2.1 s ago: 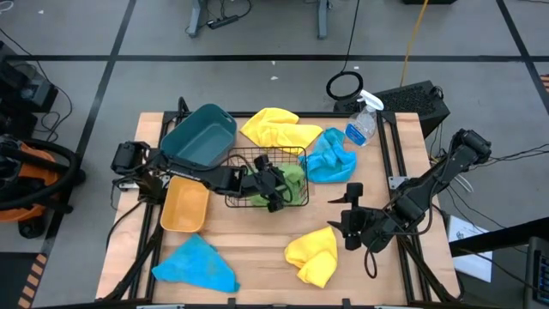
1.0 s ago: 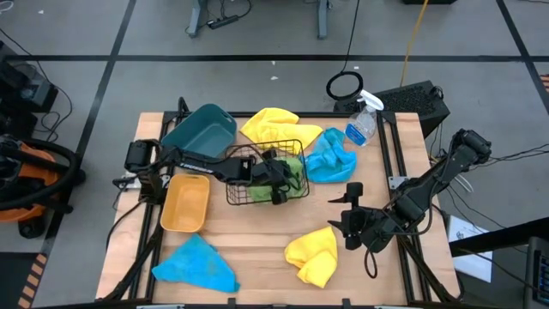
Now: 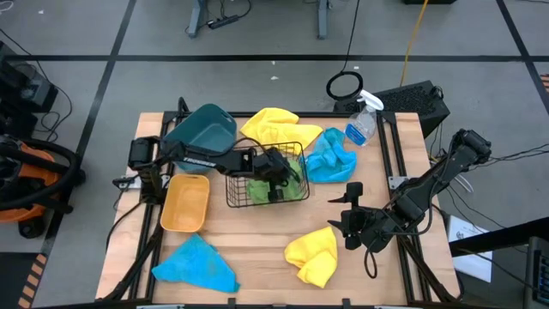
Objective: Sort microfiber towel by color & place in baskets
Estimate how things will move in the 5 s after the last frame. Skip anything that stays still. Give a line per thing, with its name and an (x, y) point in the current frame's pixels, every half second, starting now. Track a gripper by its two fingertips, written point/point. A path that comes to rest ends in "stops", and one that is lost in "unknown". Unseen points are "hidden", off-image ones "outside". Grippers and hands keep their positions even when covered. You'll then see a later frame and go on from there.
small yellow towel: (314, 256) (314, 256) (314, 256) (314, 256) (314, 256) (314, 256) (312, 255) (310, 253) (308, 251) (309, 238) (310, 225)
robot's left gripper: (288, 177)/(288, 178) (288, 183)/(288, 184) (286, 177)/(286, 177) (284, 182)/(284, 182) (285, 181)/(285, 181) (282, 204)/(282, 204) (275, 238)/(275, 238) (277, 236)/(277, 237) (278, 237)/(278, 237) (292, 229)/(292, 229) (303, 216)/(303, 228)
robot's right gripper: (328, 220)/(329, 201) (328, 220)/(329, 201) (328, 219)/(329, 201) (327, 219)/(328, 201) (327, 219)/(328, 201) (332, 236)/(330, 218) (336, 262)/(331, 243) (325, 262)/(320, 242) (320, 251)/(320, 249) (321, 241)/(320, 241) (325, 219)/(325, 218)

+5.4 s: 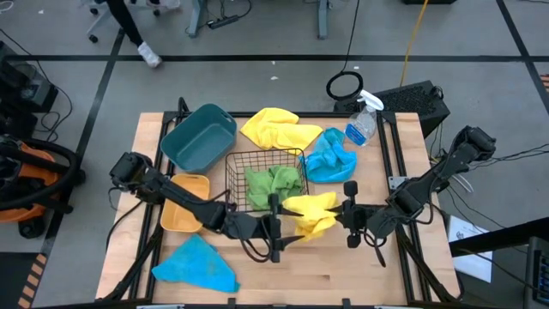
small yellow towel: (311, 214) (310, 208) (308, 208) (307, 210) (306, 213) (278, 184) (228, 132) (214, 125) (211, 130) (209, 133) (208, 136)
robot's left gripper: (304, 217)/(304, 237) (305, 208)/(309, 235) (307, 197)/(312, 222) (310, 215)/(311, 224) (307, 215)/(308, 217) (280, 190)/(281, 192) (228, 131)/(228, 132) (210, 125)/(211, 126) (210, 123)/(212, 126) (206, 123)/(214, 130) (209, 131)/(220, 140)
robot's right gripper: (325, 213)/(325, 212) (323, 209)/(323, 208) (322, 207)/(322, 206) (320, 216)/(320, 215) (323, 218)/(322, 208) (325, 218)/(325, 200) stops

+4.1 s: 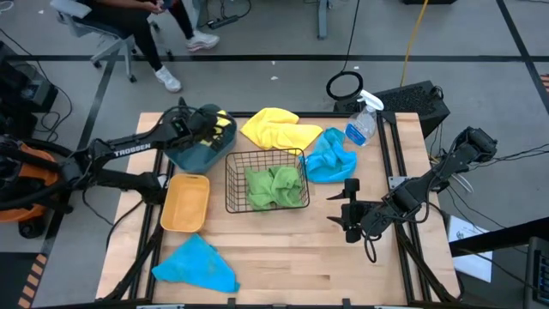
large yellow towel: (279, 130) (279, 130) (279, 130) (279, 130) (279, 130) (279, 130) (278, 130) (278, 130) (291, 131) (312, 151) (326, 181)
robot's left gripper: (209, 123)/(212, 126) (204, 123)/(214, 132) (216, 138)/(226, 146) (237, 144)/(247, 154) (240, 152)/(249, 163) (247, 154)/(256, 165) (247, 157)/(256, 168) (248, 157)/(257, 168) (253, 157)/(262, 169) (275, 158)/(282, 172) (296, 174)/(298, 198)
robot's right gripper: (327, 216)/(327, 199) (327, 216)/(327, 199) (327, 211)/(328, 194) (331, 165)/(338, 153) (313, 129)/(316, 116) (311, 127)/(314, 117) (303, 136)/(305, 126) (301, 138)/(301, 135) (308, 122)/(308, 122) (327, 116)/(327, 116) (330, 157)/(330, 157)

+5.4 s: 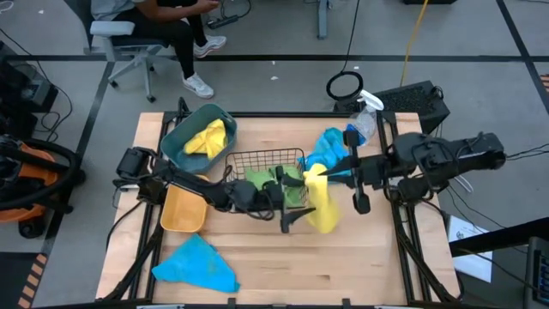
large yellow towel: (320, 200) (312, 212) (304, 225) (300, 228) (300, 221) (299, 213) (296, 207) (302, 211) (304, 217) (310, 203) (311, 205)
robot's left gripper: (312, 184)/(315, 209) (313, 207)/(313, 208) (300, 232)/(300, 232) (300, 219)/(300, 220) (301, 208)/(302, 209) (303, 207)/(303, 208) (302, 220)/(302, 222) (294, 226)/(293, 241) (292, 216)/(293, 233) (306, 208)/(306, 224) (309, 197)/(312, 217)
robot's right gripper: (319, 177)/(319, 177) (328, 185)/(328, 183) (338, 203)/(337, 192) (329, 229)/(327, 217) (324, 234)/(322, 210) (305, 220)/(308, 196) (301, 205)/(301, 203) (308, 211)/(308, 211) (310, 217)/(310, 217) (312, 202)/(312, 202) (312, 203)/(312, 203)

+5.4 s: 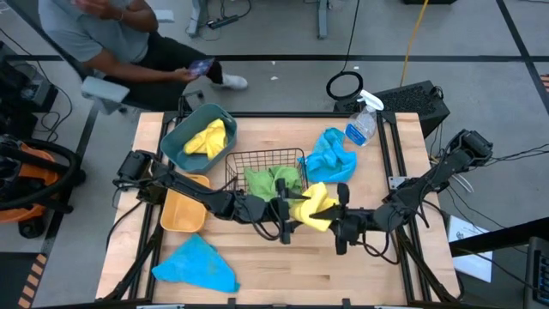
large yellow towel: (312, 207) (312, 215) (309, 216) (308, 212) (309, 209) (310, 208) (305, 208) (303, 209) (303, 213) (304, 217) (303, 219)
robot's left gripper: (310, 197)/(312, 216) (308, 215)/(308, 218) (305, 214)/(305, 215) (304, 211)/(304, 213) (307, 207)/(307, 208) (307, 209)/(307, 211) (295, 211)/(296, 228) (279, 221)/(277, 237) (288, 223)/(288, 241) (294, 222)/(293, 239) (294, 217)/(294, 234)
robot's right gripper: (311, 219)/(311, 219) (311, 219)/(311, 211) (313, 228)/(314, 210) (317, 223)/(319, 205) (314, 224)/(318, 201) (309, 212)/(310, 206) (310, 210)/(310, 208) (312, 212)/(312, 211) (308, 226)/(308, 224) stops

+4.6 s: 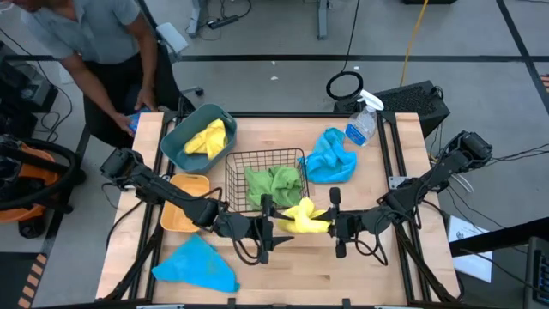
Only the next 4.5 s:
large yellow towel: (304, 218) (303, 218) (305, 215) (302, 211) (298, 204) (262, 172) (211, 140) (203, 141) stops
robot's left gripper: (295, 221)/(293, 238) (296, 216)/(295, 233) (309, 216)/(307, 231) (307, 222)/(307, 224) (301, 211)/(301, 213) (267, 172)/(269, 174) (212, 142)/(214, 143) (204, 140)/(205, 141) (211, 129)/(213, 131) (203, 130)/(213, 140)
robot's right gripper: (308, 224)/(308, 223) (308, 225)/(308, 223) (305, 219)/(305, 218) (308, 219)/(308, 207) (328, 200)/(333, 180) (341, 203)/(342, 182) (338, 205)/(340, 185) (335, 209)/(336, 188) stops

